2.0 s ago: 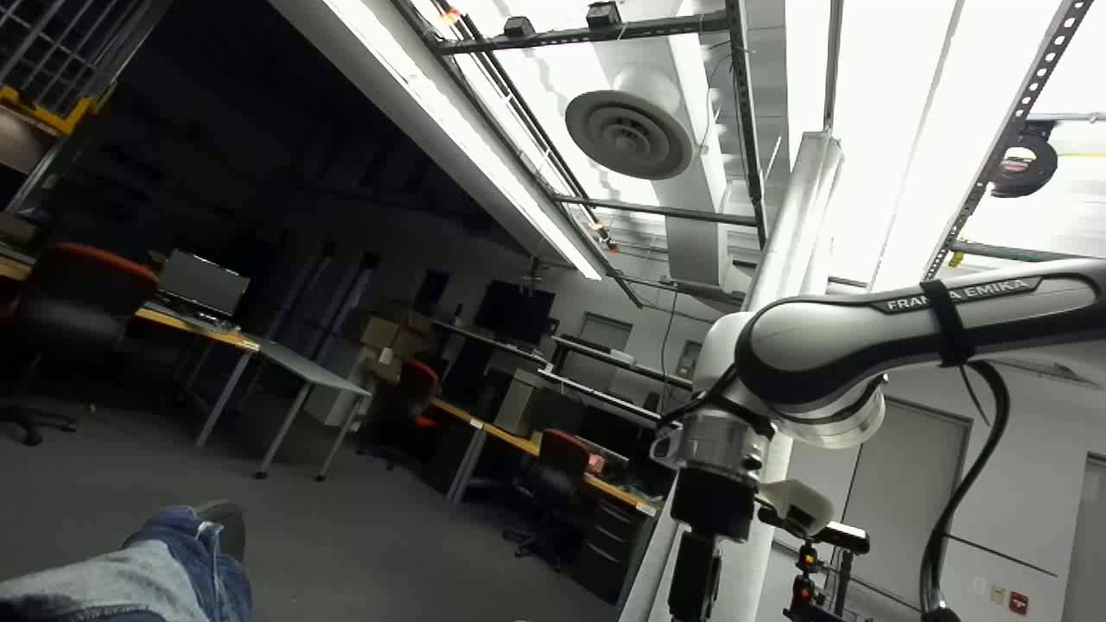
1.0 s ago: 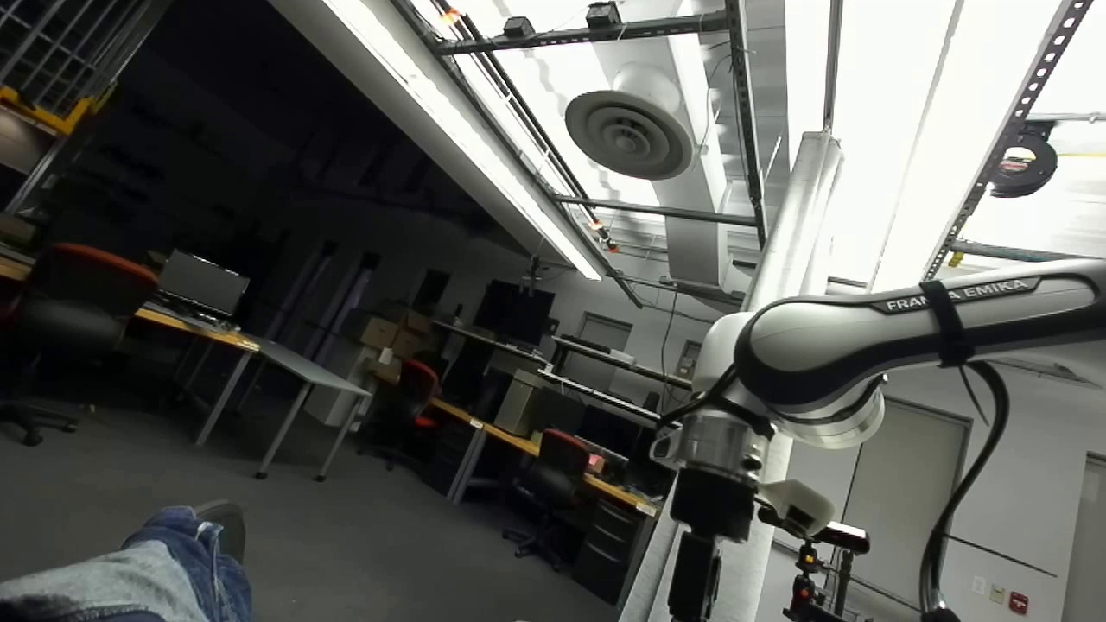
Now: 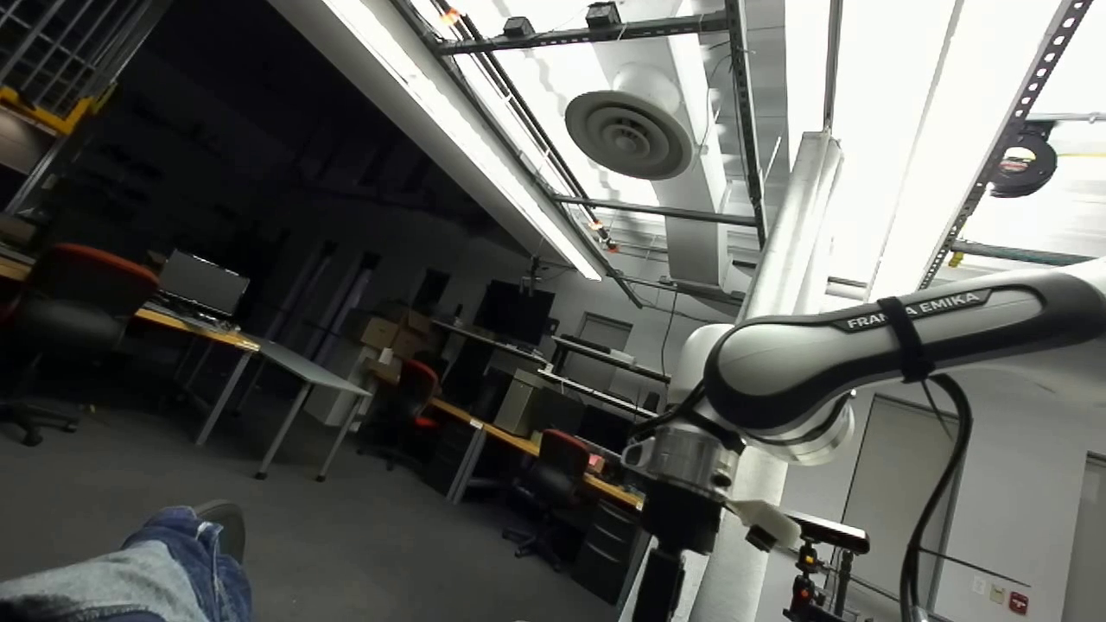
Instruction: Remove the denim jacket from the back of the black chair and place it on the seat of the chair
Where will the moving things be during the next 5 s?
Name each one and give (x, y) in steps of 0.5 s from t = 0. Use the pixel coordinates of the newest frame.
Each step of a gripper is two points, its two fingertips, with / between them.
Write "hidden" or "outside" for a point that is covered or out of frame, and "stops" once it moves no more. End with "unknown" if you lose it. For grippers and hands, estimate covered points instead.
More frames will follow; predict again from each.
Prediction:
blue denim jacket: (152, 579) (152, 579) (152, 579) (152, 579) (152, 579) (152, 579) (152, 579) (152, 579) (152, 579) (155, 579) (175, 575)
gripper: outside outside outside outside outside (347, 619)/outside outside outside outside outside outside

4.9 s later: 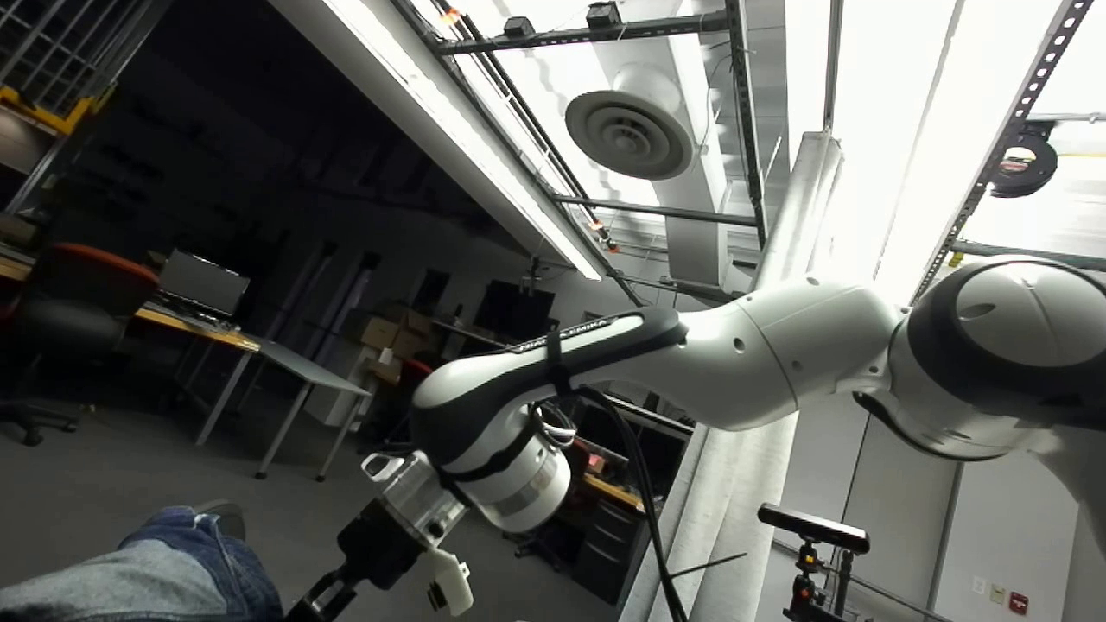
blue denim jacket: (161, 579) (214, 562) (267, 529) (321, 529) (347, 537) (372, 544) (380, 555) (542, 562) (553, 567) (503, 577) hidden
gripper: outside (314, 519)/(312, 520) (416, 434)/(415, 434) (500, 427)/(499, 427) (556, 437)/(556, 437) (576, 470)/(575, 469) (611, 494)/(609, 492) (619, 501)/(618, 500) (586, 514)/(584, 513) (526, 553)/(524, 553) (529, 546)/(518, 547)

